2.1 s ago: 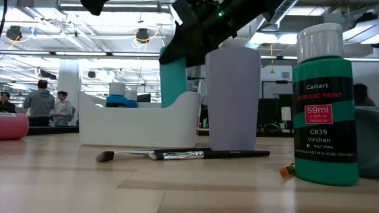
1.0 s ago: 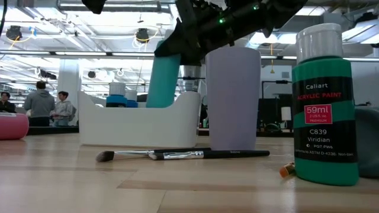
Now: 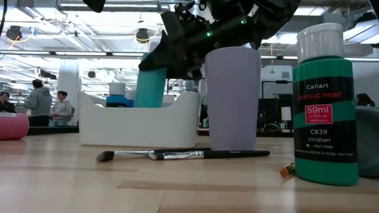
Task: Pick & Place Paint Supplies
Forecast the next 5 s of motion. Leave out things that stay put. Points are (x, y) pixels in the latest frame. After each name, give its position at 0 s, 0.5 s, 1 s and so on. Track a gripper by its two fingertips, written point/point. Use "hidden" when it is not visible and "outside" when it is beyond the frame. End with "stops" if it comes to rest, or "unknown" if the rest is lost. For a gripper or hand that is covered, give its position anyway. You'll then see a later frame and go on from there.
teal paint bottle: (150, 88) (149, 86) (148, 85) (149, 85) (146, 88) (135, 92) (125, 96) stops
small light blue paint bottle: (117, 113) (117, 113) (117, 113) (117, 113) (113, 112) (104, 111) (95, 110) (96, 109) (99, 110) stops
robot's left gripper: outside outside (103, 77)/(98, 71) (93, 96)/(87, 99) (97, 98)/(79, 96) (101, 108)/(82, 106) (104, 116)/(85, 115) (106, 118)/(87, 117) (109, 114)/(89, 113) stops
robot's right gripper: (141, 67)/(150, 75) (139, 62)/(148, 70) (139, 62)/(148, 70) (139, 62)/(148, 70) (140, 65)/(149, 72) (139, 63)/(148, 70) (122, 75)/(131, 82) (106, 77)/(117, 83) (107, 79)/(118, 84) (109, 84)/(121, 89) (110, 85)/(124, 90)

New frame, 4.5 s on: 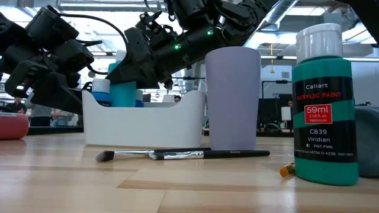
small light blue paint bottle: (101, 110) (101, 110) (101, 110) (101, 110) (100, 110) (99, 109) (103, 110) (105, 111) (108, 112) stops
robot's right gripper: (109, 84)/(121, 89) (110, 85)/(124, 90) (110, 85)/(124, 90) (110, 85)/(123, 89) (109, 86)/(123, 89) (105, 84)/(127, 90) (108, 84)/(128, 90) (109, 82)/(129, 88) (109, 75)/(130, 81) (113, 41)/(133, 53) (143, 9)/(156, 25)

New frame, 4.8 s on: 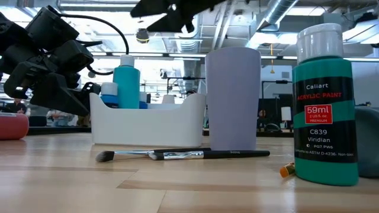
teal paint bottle: (127, 99) (132, 99) (137, 99) stops
white plastic caddy: (148, 122) (153, 122) (158, 122) stops
small light blue paint bottle: (108, 112) (114, 112) (119, 112) stops
small dark blue paint bottle: (140, 116) (144, 116) (148, 116) stops
robot's left gripper: (108, 115)/(89, 114) (118, 103)/(102, 102) (119, 100)/(104, 99) (120, 99)/(105, 97) (122, 56)/(101, 33) outside outside outside (122, 27)/(106, 1) (120, 33)/(106, 6) (128, 15)/outside
robot's right gripper: (131, 15)/(147, 29) (149, 24)/(161, 36) (148, 27)/(162, 40) (143, 14)/(158, 30) outside/(143, 4) outside outside outside outside outside/(212, 19) outside/(209, 12)

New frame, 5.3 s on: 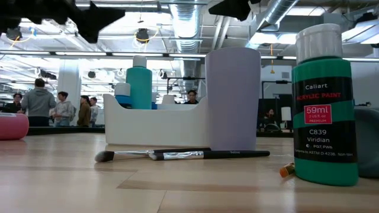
pink paint bottle: (6, 127) (6, 127) (6, 127) (6, 127) (6, 127) (6, 127) (7, 127) (13, 125) (18, 124) stops
robot's left gripper: (123, 10)/outside outside (60, 63)/(52, 56) (4, 86)/(3, 86) (7, 100)/(13, 102) (1, 111)/(9, 119) outside (18, 134)/(27, 136) (41, 130)/(49, 134) (51, 128)/(60, 134) (64, 122)/(70, 130)
robot's right gripper: outside/(209, 11) outside/(209, 11) outside/(209, 12) outside/(209, 12) outside/(209, 12) outside/(209, 13) outside/(209, 13) outside/(209, 13) outside/(209, 13) outside/(208, 16) (200, 0)/(201, 22)

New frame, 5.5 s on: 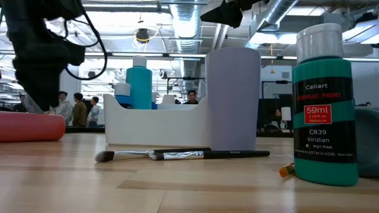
pink paint bottle: (20, 127) (20, 127) (20, 127) (20, 127) (21, 127) (21, 126) (26, 98) (34, 58) (41, 30) (50, 17) (61, 13)
robot's left gripper: (48, 111)/(57, 107) outside outside outside outside outside outside (0, 69)/outside (15, 45)/outside (45, 37)/(26, 12) (57, 31)/(38, 6)
robot's right gripper: outside/(200, 18) outside/(200, 17) outside/(200, 17) outside/(200, 17) outside/(200, 17) outside/(194, 17) outside/(169, 14) outside/(147, 15) outside outside/(114, 10) outside/(108, 18)

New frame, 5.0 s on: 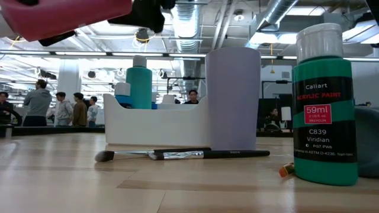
pink paint bottle: (61, 13) (74, 12) (63, 11) (52, 22) (56, 17) (61, 16) (67, 15) (65, 2) (69, 2) (95, 0) hidden
robot's left gripper: (57, 31)/(38, 6) (76, 31)/(62, 9) (56, 27)/outside (33, 52)/(11, 23) (44, 39)/(23, 7) (64, 35)/(46, 6) (65, 33)/(47, 2) outside outside outside (97, 4)/outside
robot's right gripper: outside/(108, 18) outside/(105, 9) outside/(104, 4) outside/(97, 30) outside/(95, 24) outside/(93, 23) outside/(93, 18) outside/(87, 6) outside/(89, 7) outside outside

